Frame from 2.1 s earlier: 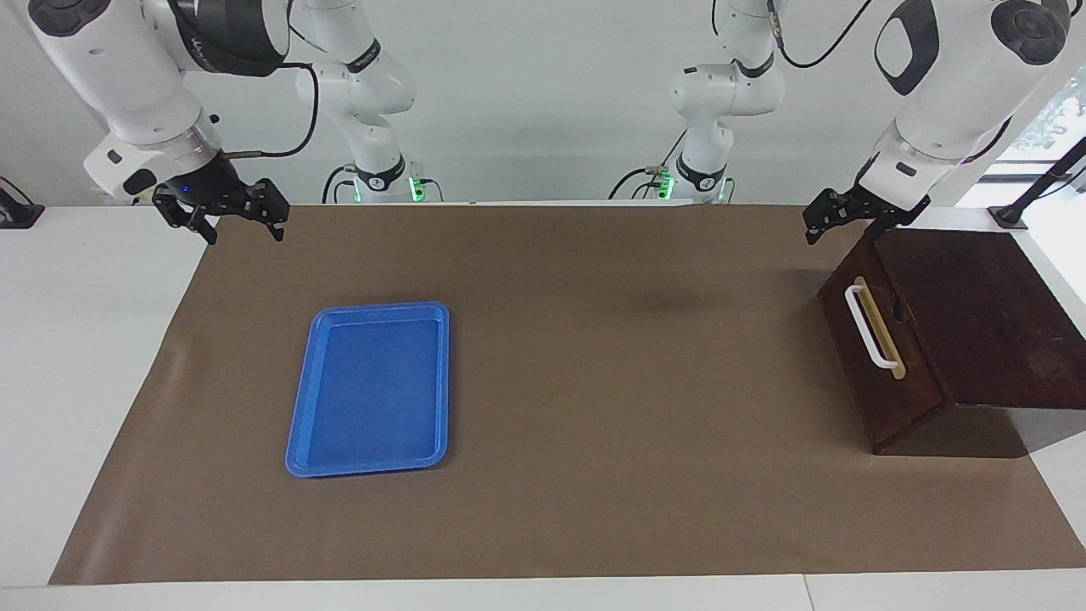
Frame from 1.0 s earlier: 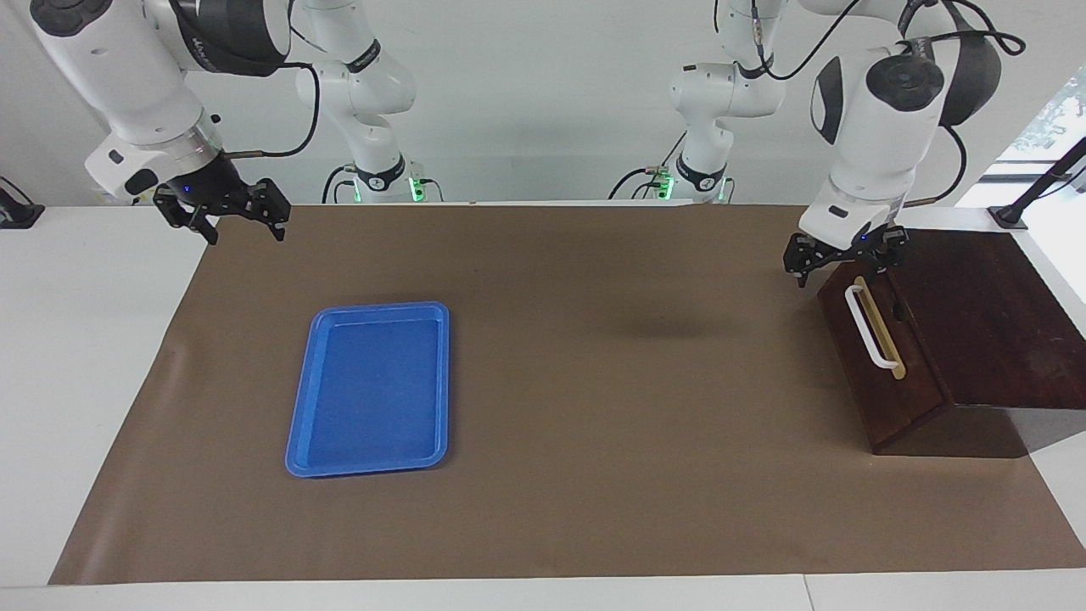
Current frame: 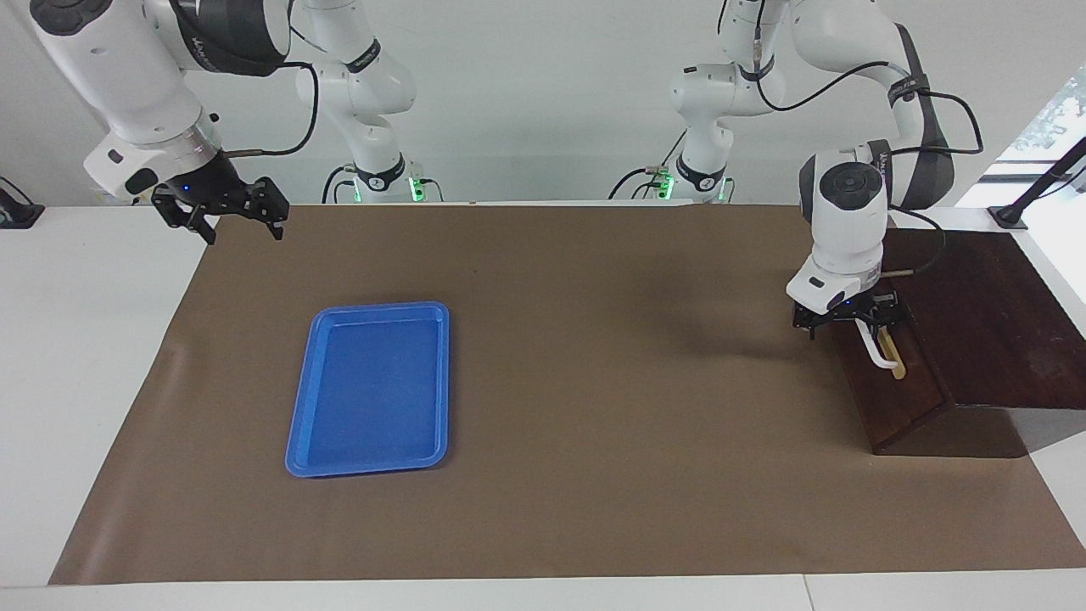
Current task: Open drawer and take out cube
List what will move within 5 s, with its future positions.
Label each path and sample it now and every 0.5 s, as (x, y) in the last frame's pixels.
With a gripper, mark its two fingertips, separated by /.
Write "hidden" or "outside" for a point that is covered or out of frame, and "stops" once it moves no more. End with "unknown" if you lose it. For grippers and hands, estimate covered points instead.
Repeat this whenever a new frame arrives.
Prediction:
yellow cube: hidden hidden hidden hidden (828, 307) (828, 307) (828, 307) (828, 307) (828, 307) (829, 306) (852, 287)
wooden drawer with white handle: (952, 331) (952, 331) (952, 331) (948, 331) (873, 332) (862, 333) stops
robot's left gripper: (815, 337)/(871, 335) (817, 337)/(873, 336) (822, 337)/(878, 336) (794, 344)/(848, 342) (731, 343)/(783, 343) (746, 333)/(802, 329) (861, 310)/(903, 286) (847, 326)/(864, 291) (835, 333)/(850, 297) (836, 329)/(844, 309) (865, 308)/(870, 283)
robot's right gripper: (214, 239)/(276, 235) (218, 240)/(281, 236) (230, 246)/(293, 240) (229, 247)/(293, 241) (233, 247)/(296, 240) (234, 247)/(297, 240) (237, 246)/(299, 240) (238, 246)/(300, 240) (240, 246)/(301, 240) (302, 244)/(354, 250) (410, 262)/(447, 284)

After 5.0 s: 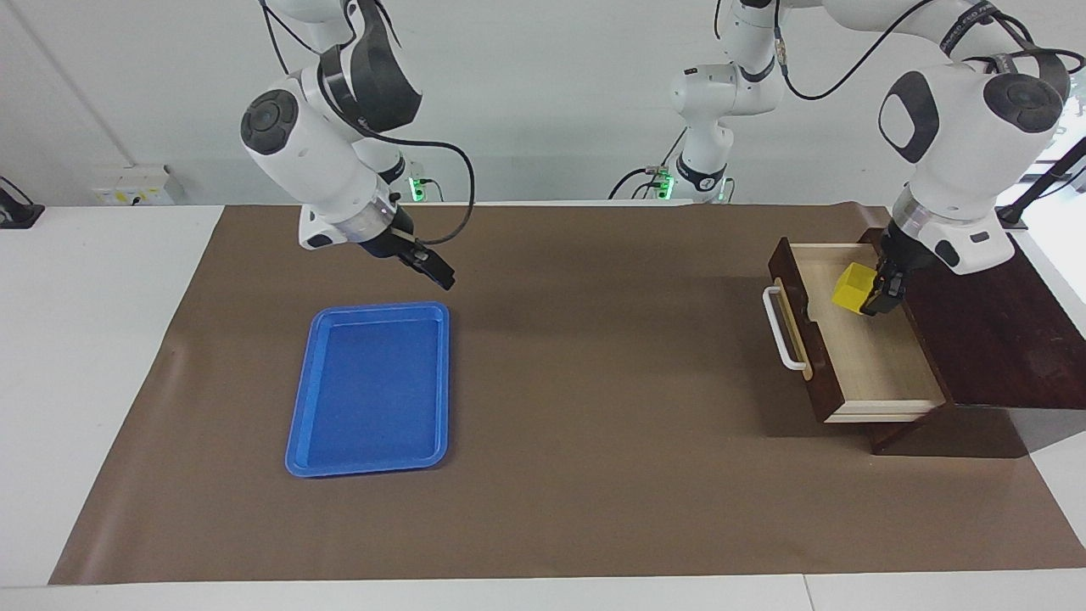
yellow cube: (855, 287) (772, 285) (673, 285) (595, 283) (585, 282) (579, 280) (579, 280) (580, 280) (582, 282) (582, 282) (566, 294)
robot's left gripper: (866, 309)/(872, 284) (772, 304)/(767, 278) (679, 301)/(670, 277) (615, 299)/(605, 276) (602, 296)/(592, 274) (597, 295)/(587, 273) (598, 296)/(589, 274) (601, 297)/(591, 275) (602, 297)/(592, 275) (603, 298)/(593, 275) (678, 328)/(656, 289)
robot's right gripper: (407, 261)/(444, 282) (485, 271)/(510, 303) (514, 265)/(530, 303) (551, 276)/(566, 314) (560, 277)/(573, 317) (564, 275)/(577, 316) (573, 269)/(588, 308) (570, 271)/(585, 311) (577, 280)/(586, 303) stops

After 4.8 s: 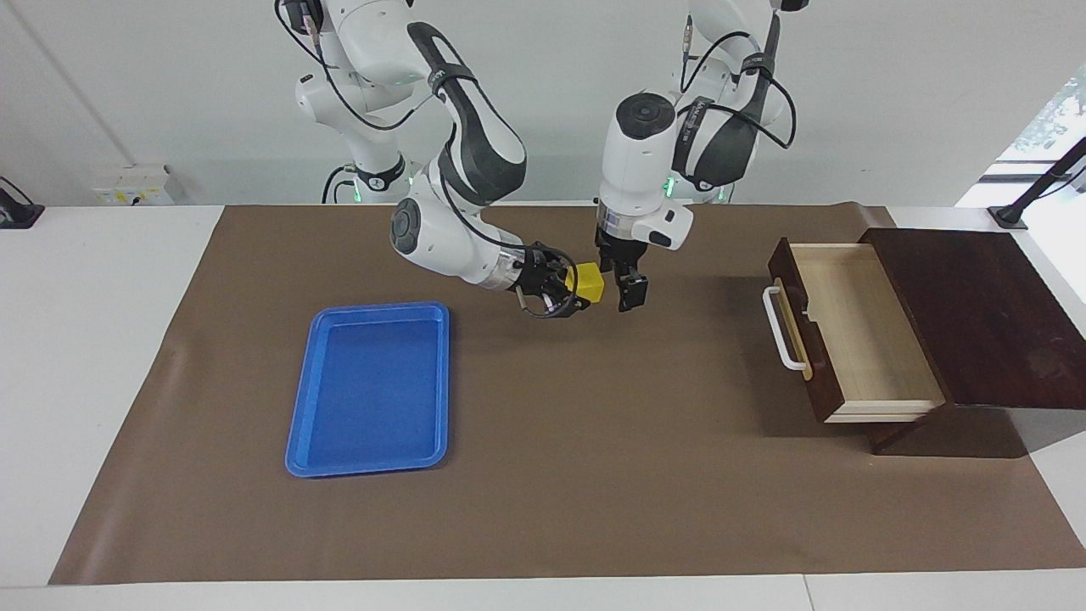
yellow cube: (585, 282) (524, 320) (441, 357) (392, 375) (390, 372) (385, 368) stops
wooden drawer with white handle: (862, 333) (862, 333) (908, 331) (947, 331) stops
robot's left gripper: (644, 316)/(623, 278) (769, 354)/(747, 313) (864, 354)/(847, 313) (883, 346)/(872, 305) (829, 267)/(852, 235) (806, 250)/(853, 238) (801, 238)/(853, 232) (803, 232)/(856, 228) stops
robot's right gripper: (576, 282)/(585, 305) (535, 311)/(538, 336) (431, 356)/(427, 384) (391, 373)/(387, 398) (392, 368)/(390, 392) (387, 365)/(384, 389) (380, 356)/(377, 396) (367, 361)/(367, 400) (337, 345)/(349, 379) (277, 311)/(319, 322) (229, 228)/(291, 225)

